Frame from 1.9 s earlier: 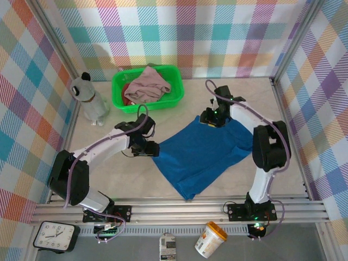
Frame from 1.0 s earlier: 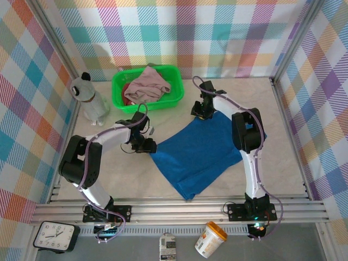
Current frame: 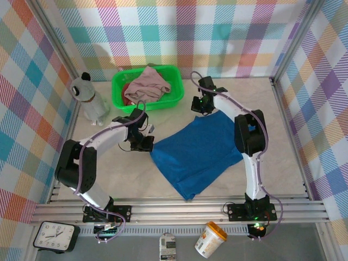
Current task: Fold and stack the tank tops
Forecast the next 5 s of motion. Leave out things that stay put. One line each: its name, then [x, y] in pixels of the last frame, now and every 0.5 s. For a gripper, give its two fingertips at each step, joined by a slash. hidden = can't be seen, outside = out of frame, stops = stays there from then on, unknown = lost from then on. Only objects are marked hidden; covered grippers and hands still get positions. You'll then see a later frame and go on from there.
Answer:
robot's left gripper: [151, 150]/[151, 150] [153, 152]/[153, 152] [154, 153]/[154, 153] [154, 153]/[154, 153] [157, 154]/[157, 154] [162, 159]/[162, 159] [166, 167]/[166, 167] [166, 173]/[169, 174] [168, 164]/[176, 166] [171, 161]/[179, 163] [170, 165]/[177, 166]
robot's right gripper: [195, 109]/[196, 110] [194, 111]/[199, 112] [193, 116]/[197, 116] [195, 117]/[195, 117] [198, 110]/[199, 110] [203, 118]/[203, 118] [206, 121]/[207, 121] [211, 129]/[211, 129] [217, 128]/[219, 129] [212, 112]/[215, 113] [218, 112]/[221, 114]

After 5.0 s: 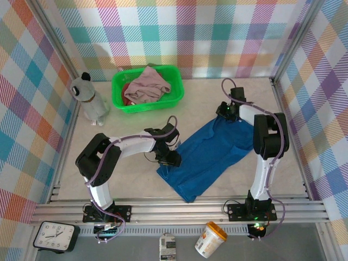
robot's left gripper: [170, 165]/[177, 166] [169, 168]/[177, 169] [169, 164]/[177, 165] [164, 159]/[172, 161] [164, 161]/[169, 162] [159, 164]/[165, 165] [159, 169]/[163, 169] [157, 168]/[161, 168] [160, 168]/[162, 168] [158, 170]/[158, 170] [151, 173]/[152, 173]
robot's right gripper: [219, 112]/[221, 114] [227, 112]/[230, 114] [226, 109]/[228, 110] [232, 114]/[233, 115] [227, 117]/[230, 120] [210, 146]/[214, 149] [212, 156]/[217, 159] [210, 156]/[214, 159] [209, 155]/[213, 158] stops

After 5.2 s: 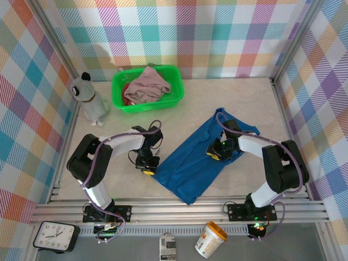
blue tank top: [205, 155] [205, 155] [206, 154] [208, 147] [207, 144] [207, 144] [207, 144] [206, 145] [209, 143] [214, 139] [216, 136]
robot's left gripper: [150, 173]/[152, 174] [155, 163]/[163, 163] [170, 164]/[177, 165] [174, 155]/[181, 155] [166, 152]/[173, 153] [155, 162]/[163, 163] [155, 162]/[162, 162] [157, 162]/[157, 162] [160, 149]/[160, 149] [178, 130]/[178, 130] [191, 121]/[191, 121]
robot's right gripper: [208, 153]/[212, 156] [211, 152]/[218, 156] [217, 152]/[224, 156] [216, 140]/[223, 143] [205, 145]/[212, 145] [185, 178]/[192, 173] [183, 185]/[190, 178] [183, 184]/[184, 182] [181, 176]/[181, 175] [204, 156]/[204, 156] [219, 144]/[219, 143]

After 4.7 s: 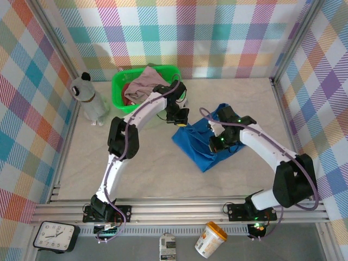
robot's left gripper: [185, 125]/[185, 125] [193, 122]/[194, 122] [196, 117]/[202, 116] [193, 119]/[201, 118] [181, 147]/[189, 147] [179, 145]/[187, 147] [179, 145]/[186, 146] [182, 140]/[189, 141] [185, 140]/[185, 140] [183, 140]/[183, 140] [177, 139]/[178, 139]
robot's right gripper: [212, 149]/[212, 149] [221, 145]/[221, 145] [226, 145]/[227, 145] [232, 139]/[239, 139] [218, 147]/[226, 143] [229, 141]/[235, 139] [232, 140]/[239, 139] [212, 158]/[220, 158] [221, 166]/[227, 167] [226, 166]/[232, 168] [206, 164]/[214, 161]

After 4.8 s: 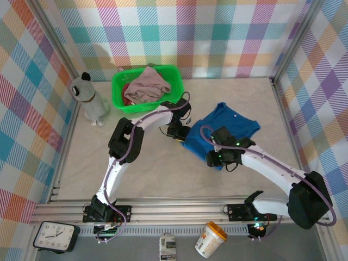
blue tank top: [220, 135] [214, 136] [203, 140] [188, 147] [184, 150] [187, 150] [190, 149] [193, 149] [197, 149] stops
robot's left gripper: [182, 140]/[182, 140] [173, 138]/[173, 138] [169, 138]/[169, 138] [152, 132]/[152, 132] [152, 126]/[152, 126] [176, 121]/[176, 121] [183, 120]/[184, 120] [187, 115]/[193, 115] [186, 110]/[194, 111] [179, 129]/[187, 131] [180, 131]/[188, 132]
robot's right gripper: [210, 161]/[219, 159] [200, 168]/[207, 163] [200, 168]/[201, 167] [175, 170]/[176, 170] [173, 167]/[174, 167] [195, 156]/[196, 156] [204, 155]/[205, 155] [211, 157]/[212, 157] [224, 154]/[228, 156] [206, 155]/[210, 156] [217, 161]/[221, 162]

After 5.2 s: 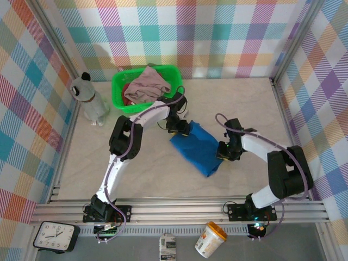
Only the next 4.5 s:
blue tank top: [198, 148] [200, 151] [201, 152] [201, 152] [204, 147] [207, 142] [221, 130] [236, 119] [246, 112] [253, 107]
robot's left gripper: [179, 135]/[187, 136] [174, 153]/[183, 152] [177, 137]/[186, 138] [177, 136]/[183, 137] [180, 136]/[183, 136] [181, 133]/[188, 133] [178, 110]/[189, 111] [147, 95]/[160, 96] [135, 87]/[147, 87] [131, 90]/[143, 89]
robot's right gripper: [219, 156]/[223, 158] [219, 146]/[226, 148] [219, 154]/[228, 157] [221, 155]/[227, 157] [217, 150]/[224, 151] [222, 144]/[224, 144] [237, 126]/[238, 126] [263, 110]/[264, 111] [266, 99]/[273, 100] [249, 92]/[262, 95]

